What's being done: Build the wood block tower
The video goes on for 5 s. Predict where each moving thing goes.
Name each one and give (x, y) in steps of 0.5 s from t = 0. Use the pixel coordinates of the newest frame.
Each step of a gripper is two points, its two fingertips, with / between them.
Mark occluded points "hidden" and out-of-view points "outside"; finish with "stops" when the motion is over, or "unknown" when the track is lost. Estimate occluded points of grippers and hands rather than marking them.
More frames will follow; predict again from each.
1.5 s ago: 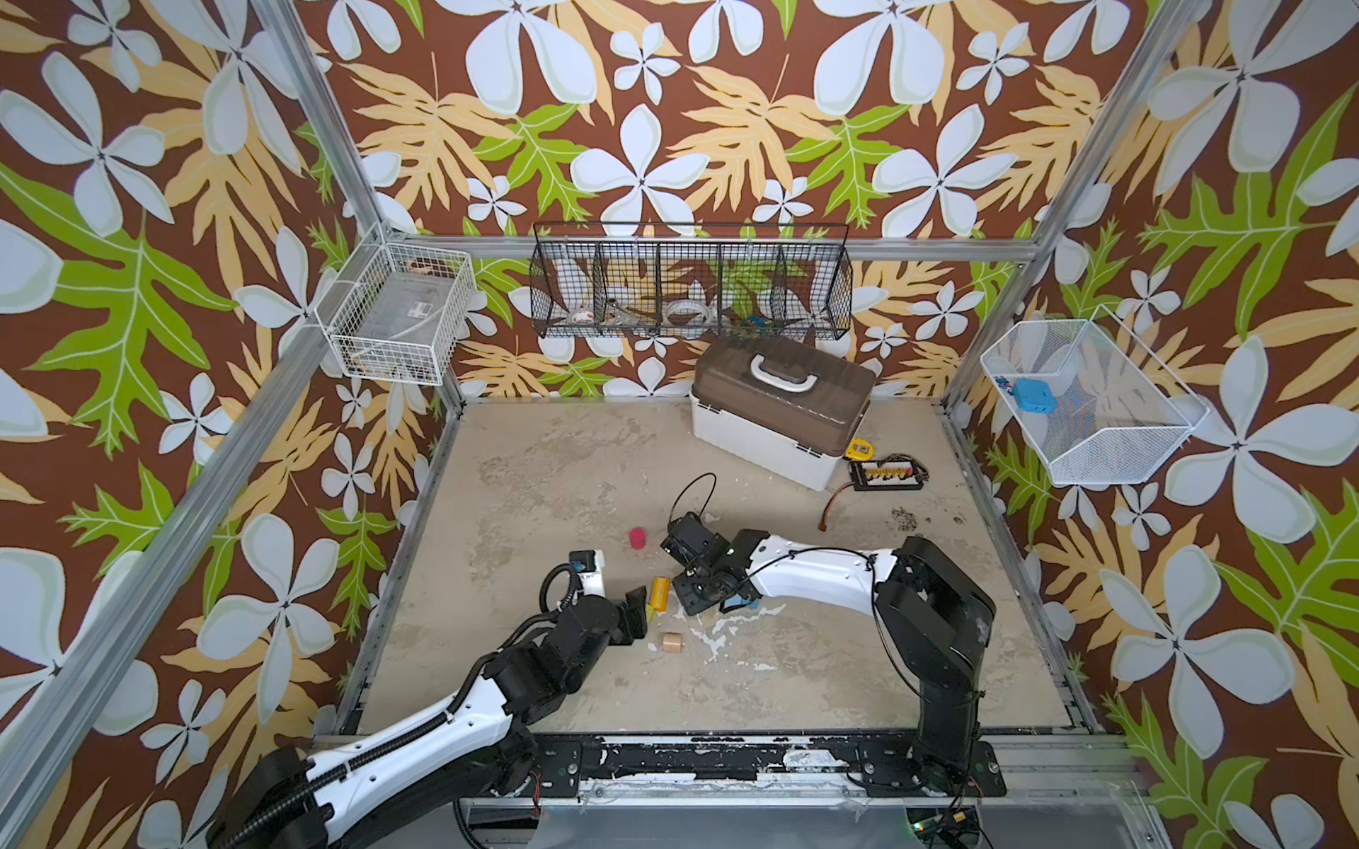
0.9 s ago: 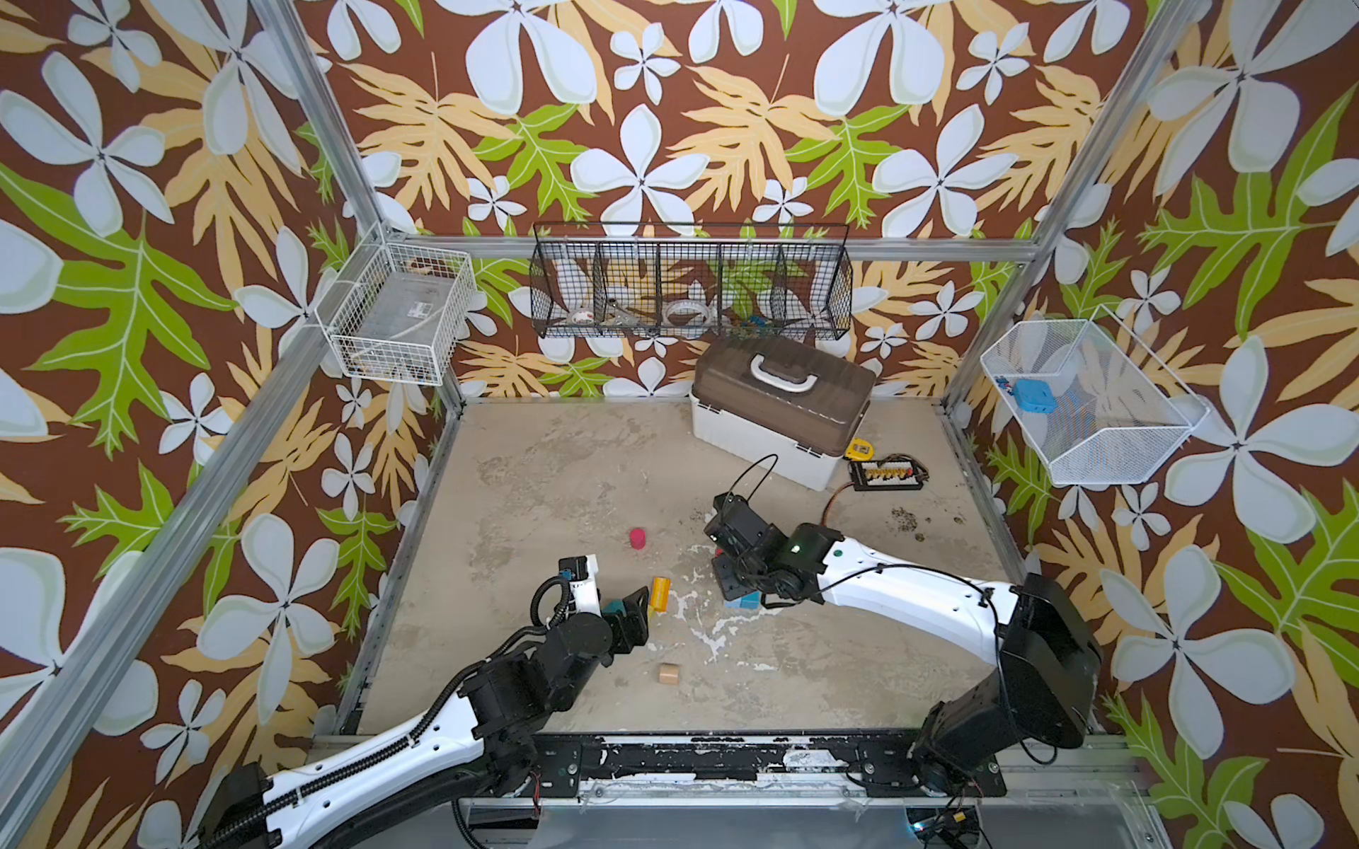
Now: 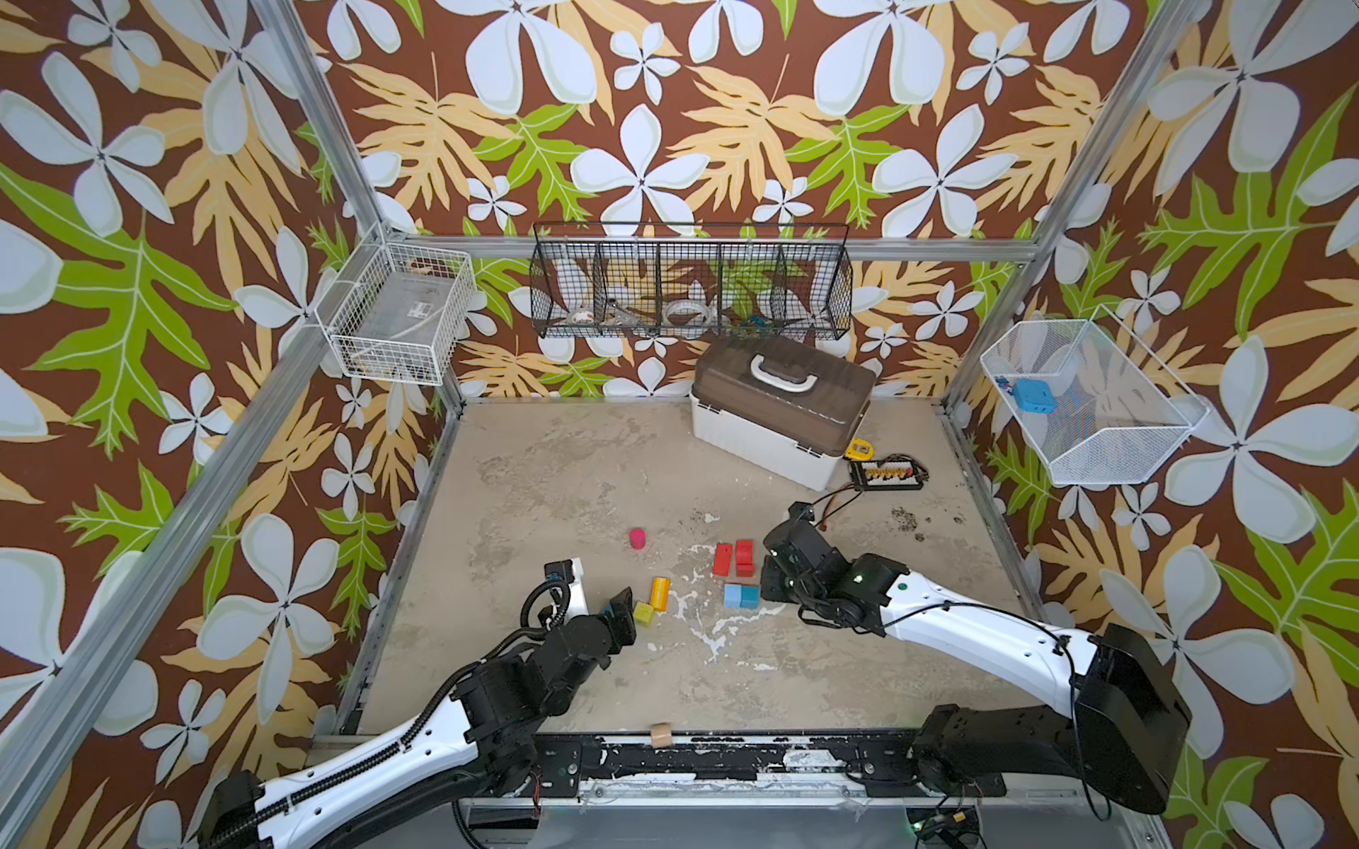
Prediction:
yellow rectangular block: hidden hidden (752, 522) (738, 523) (744, 575) (746, 594) stops
robot's right gripper: (765, 572)/(777, 573) (765, 568)/(777, 574) (734, 544)/(745, 547) (738, 531)/(749, 523) (739, 589)/(741, 574) (749, 600)/(747, 586) (743, 599)/(741, 586) stops

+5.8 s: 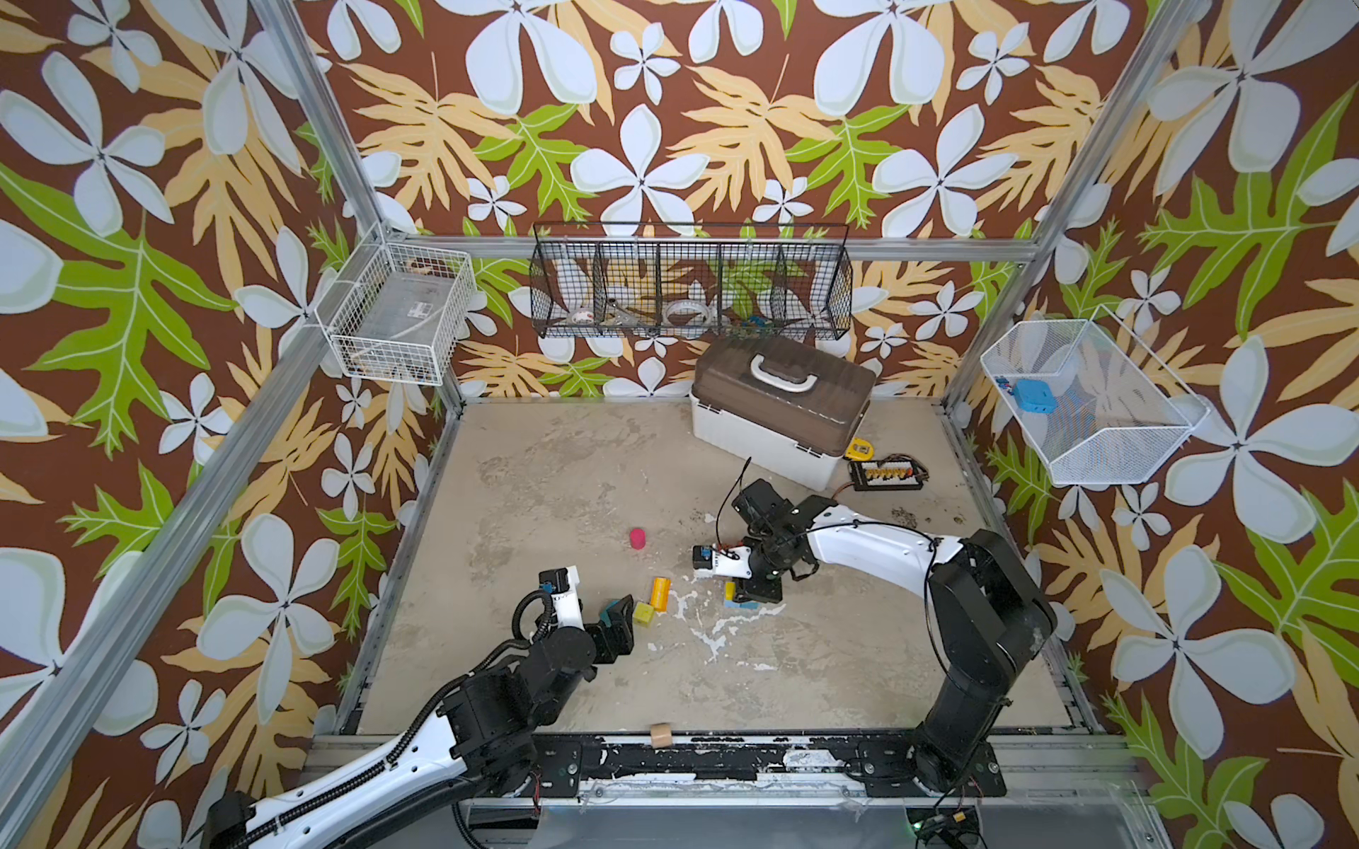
robot's right gripper: (736, 601)/(736, 586) (736, 600)/(736, 583) (735, 598)/(735, 582) (712, 580)/(716, 557) (736, 558)/(783, 538) (695, 681)/(734, 665) (656, 721)/(692, 707) (645, 729)/(675, 717) (652, 734)/(675, 724) (669, 694)/(684, 688) (708, 528)/(722, 527)

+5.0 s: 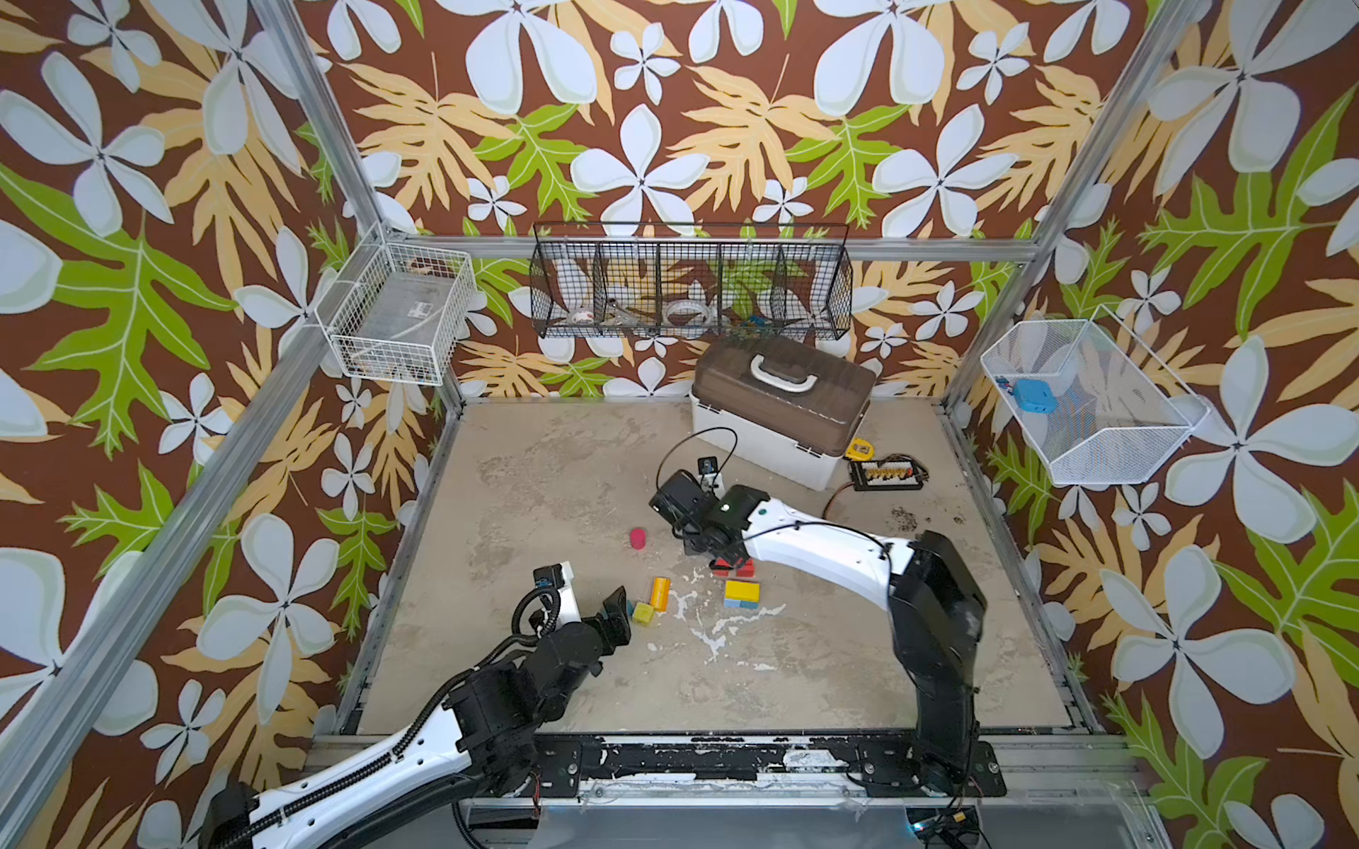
robot's right gripper: (708, 528)/(722, 527) (711, 525)/(722, 520) (756, 523)/(765, 516) (753, 525)/(769, 515) (745, 524)/(760, 515) (795, 526)/(805, 519) (829, 543)/(842, 533) (815, 545)/(838, 530) (783, 527)/(820, 519) (754, 563)/(798, 558) (680, 584)/(715, 569)

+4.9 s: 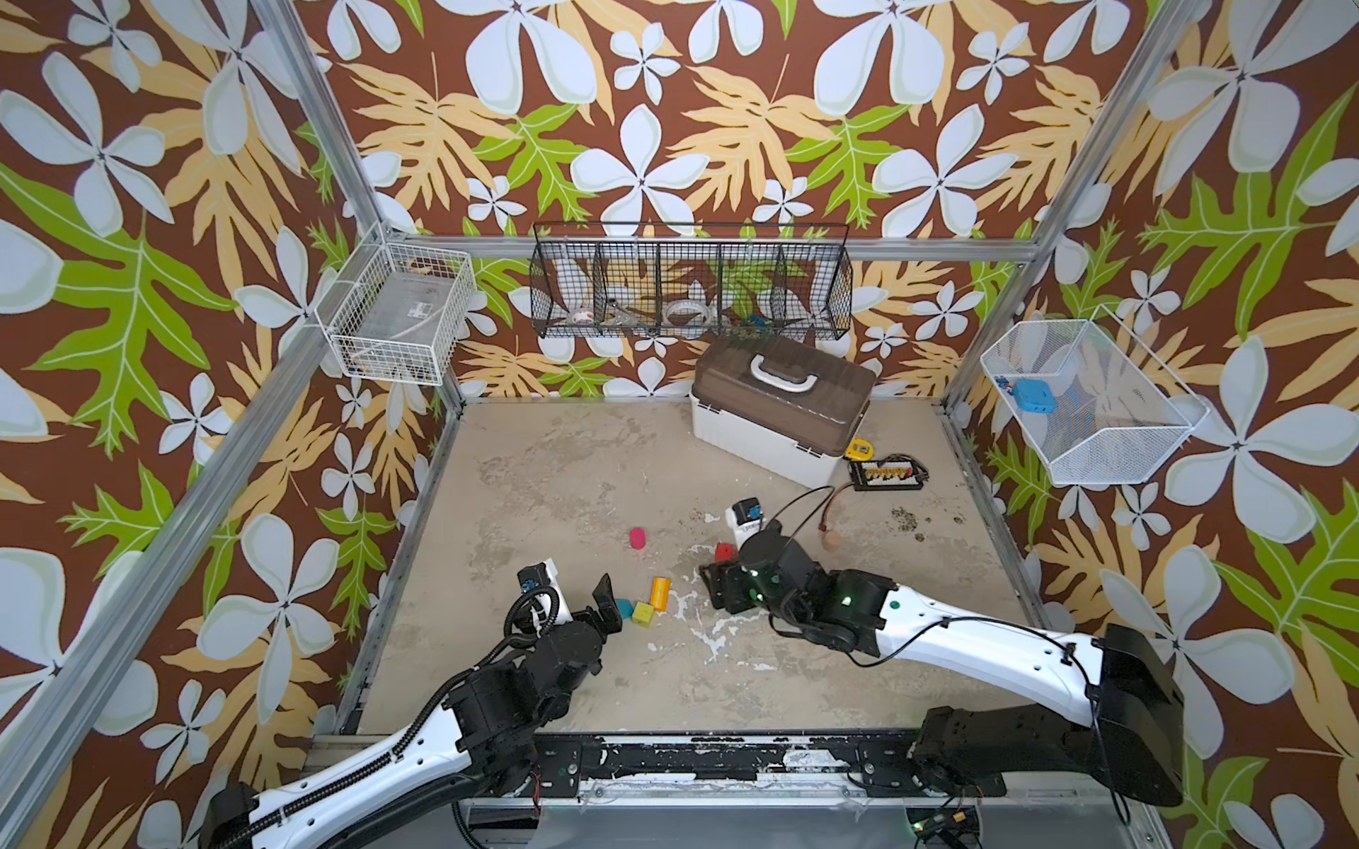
red arch block: hidden hidden hidden hidden (760, 569) (786, 565) (786, 565) (789, 568) (793, 573) (786, 576) (763, 583)
robot's left gripper: (552, 592)/(608, 579) (551, 592)/(607, 579) (550, 593)/(607, 579) (551, 593)/(608, 579) (553, 592)/(610, 580) (554, 592)/(611, 580) (555, 591)/(612, 580) (557, 591)/(614, 580) (557, 591)/(614, 581) (586, 589)/(641, 590) (618, 596)/(667, 606)
robot's right gripper: (701, 570)/(738, 559) (647, 596)/(677, 582) (742, 555)/(775, 552) (732, 553)/(763, 551) (765, 549)/(788, 549) (796, 549)/(819, 552) (791, 564)/(818, 568) (799, 571)/(823, 576) (806, 577)/(815, 579) (804, 568)/(806, 568) (788, 569)/(791, 569)

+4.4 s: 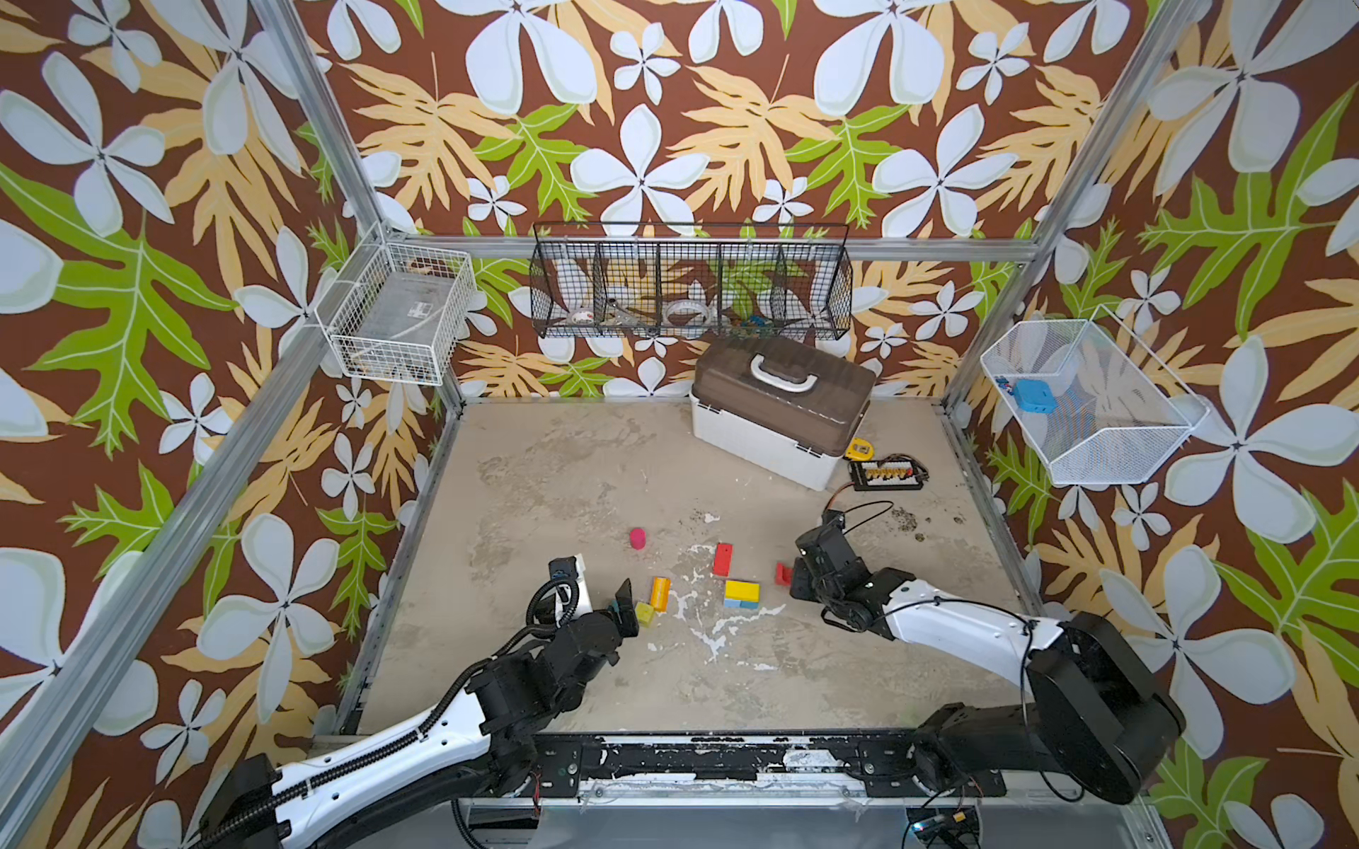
red arch block: (790, 575) (768, 582) (745, 588) stops
robot's left gripper: (572, 589)/(629, 584) (621, 593)/(670, 605) (605, 610)/(655, 616) (607, 612)/(658, 616) (607, 611)/(658, 616) (607, 611)/(657, 616) (607, 611)/(657, 616) (607, 611)/(657, 616) (607, 612)/(657, 616) (606, 602)/(657, 605) (637, 591)/(674, 593)
robot's right gripper: (805, 572)/(807, 572) (795, 564)/(798, 565) (760, 582)/(763, 582) (758, 579)/(761, 579) (761, 576)/(764, 577) (759, 580)/(762, 580) (756, 578)/(759, 579) (756, 581)/(760, 581) (752, 581)/(762, 583) (752, 576)/(773, 579) (767, 613)/(776, 612)

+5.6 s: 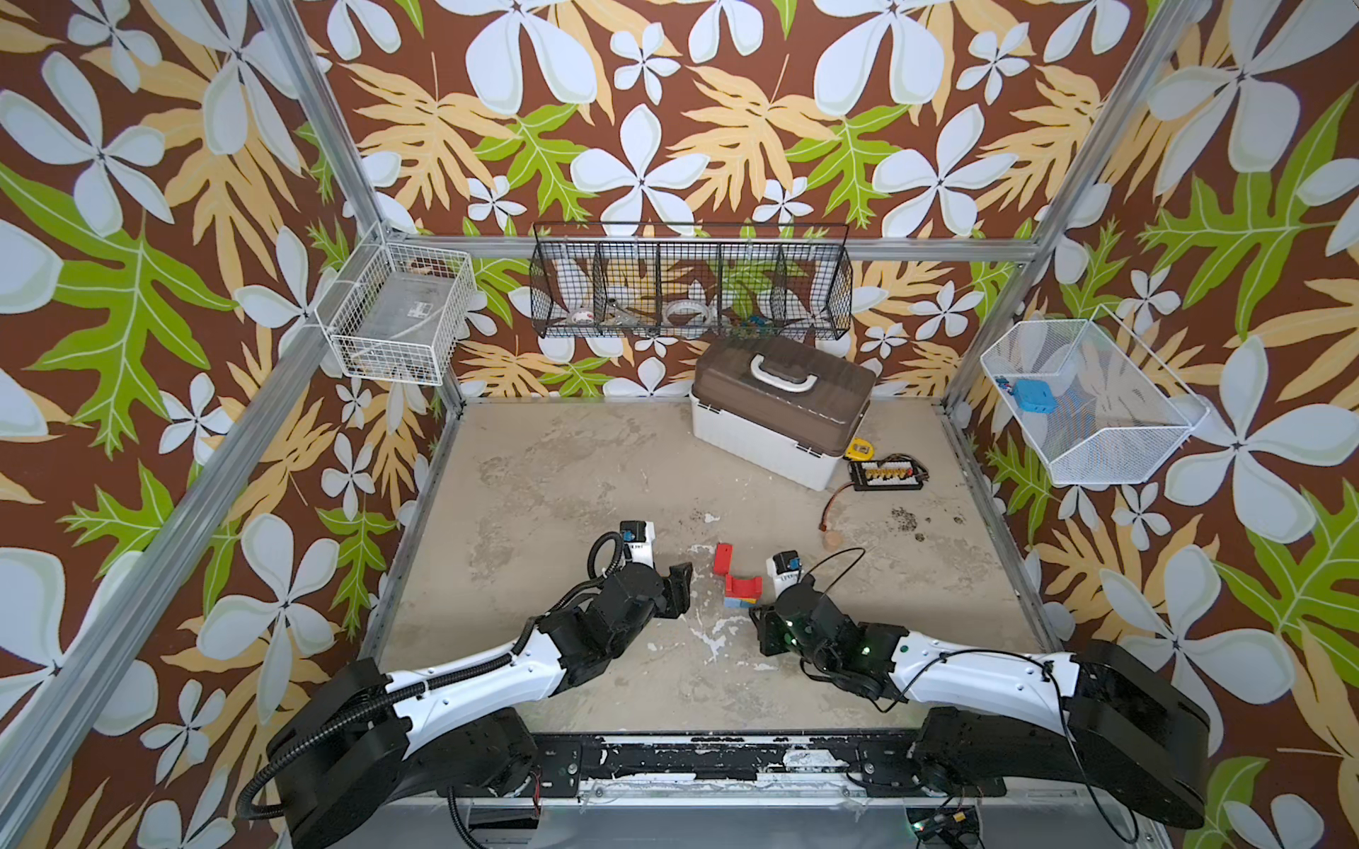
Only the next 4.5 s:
robot's left gripper: (655, 566)/(691, 567) (666, 563)/(701, 566) (672, 564)/(707, 568) (692, 561)/(727, 566) (691, 558)/(726, 562) (690, 551)/(725, 555) (683, 542)/(719, 546) (654, 582)/(690, 591) (684, 594)/(714, 612) (724, 605)/(729, 609)
robot's right gripper: (751, 611)/(760, 609) (754, 605)/(762, 604) (760, 604)/(767, 604) (763, 605)/(771, 605) (739, 609)/(747, 607) (735, 604)/(740, 603) (731, 601)/(735, 600) (762, 595)/(773, 595) (770, 579)/(790, 581) (748, 568)/(767, 570)

